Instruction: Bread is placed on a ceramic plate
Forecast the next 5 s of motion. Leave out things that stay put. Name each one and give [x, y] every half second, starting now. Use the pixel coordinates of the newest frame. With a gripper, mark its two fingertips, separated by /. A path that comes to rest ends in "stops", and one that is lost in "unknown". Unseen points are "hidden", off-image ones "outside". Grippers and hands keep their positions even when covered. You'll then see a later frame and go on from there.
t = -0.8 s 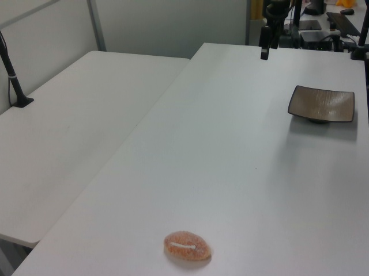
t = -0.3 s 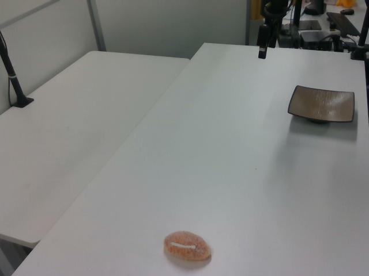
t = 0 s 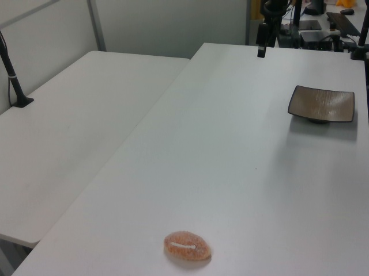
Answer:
oval bread roll: [187, 246] [187, 246] [187, 246] [187, 246] [187, 246] [187, 246] [187, 246] [187, 246] [187, 246] [186, 241] [186, 207]
gripper: [270, 48]/[261, 57] [266, 55]/[258, 66] [249, 76]/[242, 87] [232, 95]/[226, 108] [210, 145]/[204, 163] [201, 177]/[195, 199] [194, 202]/[188, 228] [192, 218]/[187, 246] [191, 229]/[187, 256] [188, 241]/[187, 251] [184, 205]/[183, 212]

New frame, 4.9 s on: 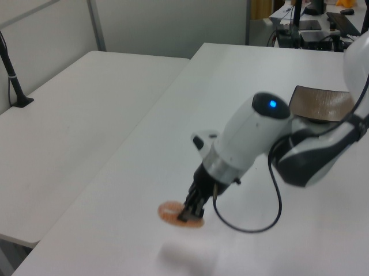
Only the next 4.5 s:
oval bread roll: [181, 214] [214, 164] [257, 102] [303, 66] [323, 84] [324, 93] [326, 105] [322, 107] stops
gripper: [183, 213]/[181, 221] [213, 163]/[212, 168] [257, 100]/[257, 104] [303, 61]/[304, 64] [327, 82]/[329, 84] [323, 91]/[327, 94] [318, 90]/[324, 96] [316, 87]/[324, 96] [296, 65]/[295, 73] [283, 52]/[274, 62]

